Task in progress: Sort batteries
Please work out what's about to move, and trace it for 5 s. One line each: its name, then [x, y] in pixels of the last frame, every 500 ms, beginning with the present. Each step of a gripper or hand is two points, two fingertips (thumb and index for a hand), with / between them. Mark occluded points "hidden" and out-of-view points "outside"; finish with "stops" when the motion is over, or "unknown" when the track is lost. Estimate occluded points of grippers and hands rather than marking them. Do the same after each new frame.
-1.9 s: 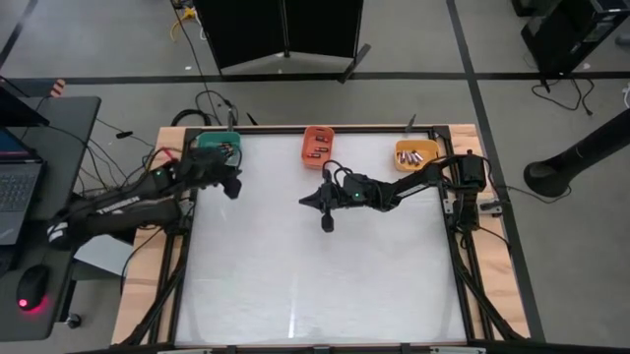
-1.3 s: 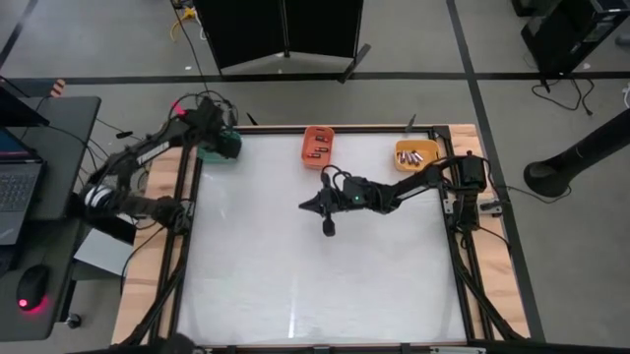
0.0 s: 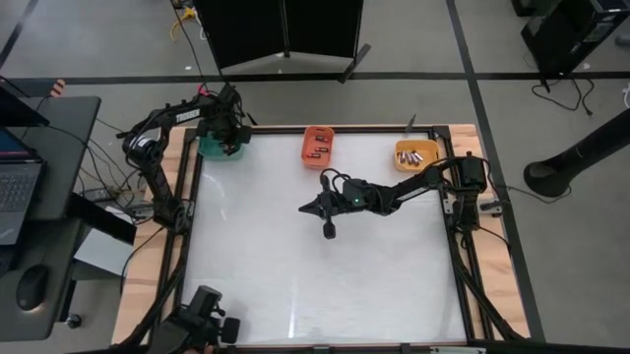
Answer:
robot's left gripper: [229, 142]/[232, 143] [231, 145]/[236, 146] [226, 145]/[231, 147] [224, 137]/[234, 140] [229, 137]/[234, 139] [252, 128]/[252, 128] [281, 148]/[282, 148] [286, 174]/[286, 175] [282, 190]/[282, 191] [279, 195]/[279, 196] [279, 197]/[279, 197]
robot's right gripper: [299, 211]/[299, 211] [299, 211]/[299, 211] [300, 211]/[300, 211] [300, 211]/[300, 211] [300, 212]/[300, 211] [302, 213]/[302, 213] [304, 215]/[304, 215] [304, 218]/[304, 218] [301, 223]/[301, 222] [317, 222]/[317, 221] [358, 216]/[357, 209]

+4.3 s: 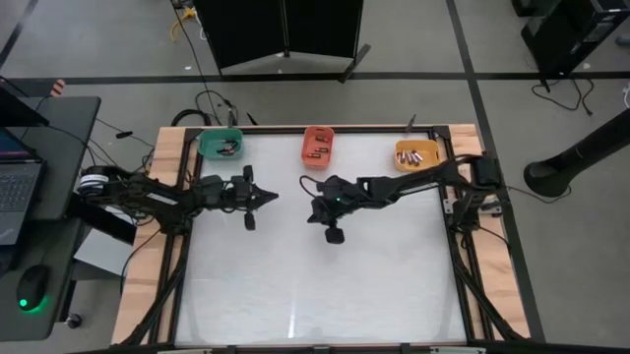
robot's right gripper: [308, 222]/[308, 222] [341, 223]/[341, 220] [361, 204]/[360, 195] [359, 202]/[358, 195] [359, 204]/[359, 197] [360, 202]/[360, 199] [365, 186]/[366, 183] [414, 163]/[416, 160] [415, 158]/[417, 156] [408, 157]/[411, 155] [403, 160]/[406, 158]

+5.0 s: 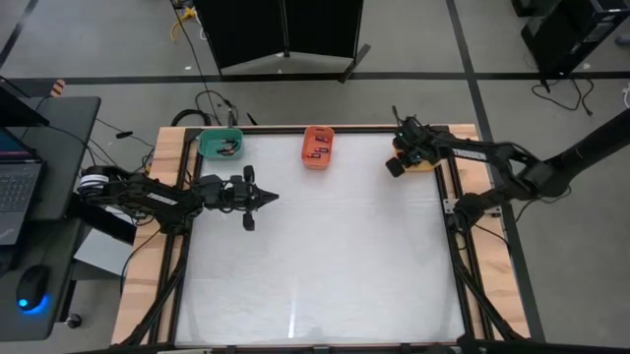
robot's right gripper: [403, 160]/[406, 158] [403, 159]/[406, 157] [405, 159]/[410, 156] [401, 159]/[402, 158] [373, 172]/[373, 172] [359, 193]/[359, 193] [368, 198]/[368, 198] [380, 201]/[380, 201] [387, 200]/[387, 200] [392, 199]/[392, 199] [393, 194]/[393, 194]

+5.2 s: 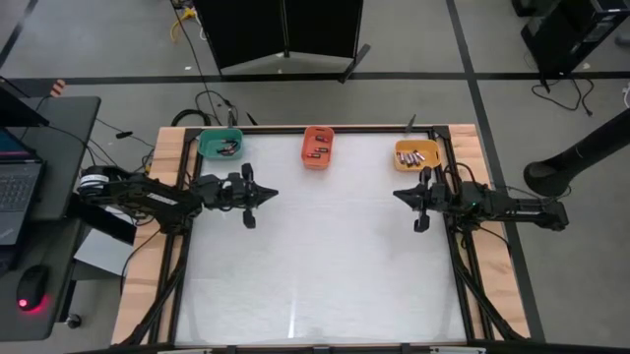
human hand: outside outside outside outside outside outside outside outside outside [30, 325]/[12, 307] [45, 299]/[28, 273]
robot's left gripper: [279, 192]/[279, 193] [269, 189]/[269, 190] [265, 187]/[265, 188] [251, 186]/[251, 187] [246, 186]/[246, 187] [243, 178]/[244, 179] stops

